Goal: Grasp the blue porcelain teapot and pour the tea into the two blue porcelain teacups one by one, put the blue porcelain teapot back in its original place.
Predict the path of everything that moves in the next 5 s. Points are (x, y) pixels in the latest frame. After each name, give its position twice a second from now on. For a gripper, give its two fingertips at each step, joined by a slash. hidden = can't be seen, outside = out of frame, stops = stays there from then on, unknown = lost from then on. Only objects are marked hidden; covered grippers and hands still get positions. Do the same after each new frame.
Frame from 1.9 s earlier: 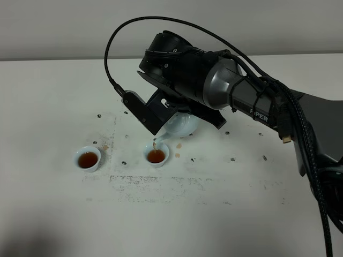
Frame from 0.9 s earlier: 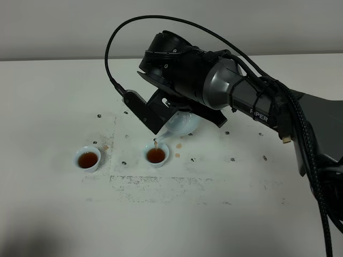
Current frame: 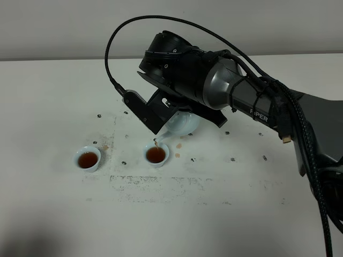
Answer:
pale blue porcelain teapot: (182, 119) (176, 124) (178, 111) (184, 117) (187, 119) (208, 102) (230, 94) (254, 100) (265, 113) (263, 116) (262, 117)
black robot gripper: (197, 109)/(193, 104) (192, 115)/(188, 110) (197, 106)/(194, 101) (203, 116)/(201, 110) (206, 120)/(204, 114) (227, 104)/(226, 98) (249, 98)/(249, 92) (274, 105)/(275, 99) (286, 118)/(286, 111) (283, 122)/(284, 116) (280, 123)/(282, 117)

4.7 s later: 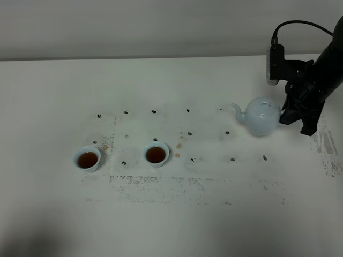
black robot gripper: (281, 122)/(282, 116) (280, 123)/(281, 117) (280, 124)/(281, 118) (281, 125)/(283, 119) (279, 127)/(281, 121) (277, 128)/(279, 123) (277, 128)/(279, 123) (278, 129)/(280, 122) (282, 114)/(282, 102) (286, 98)/(284, 82) (289, 87)/(285, 66)

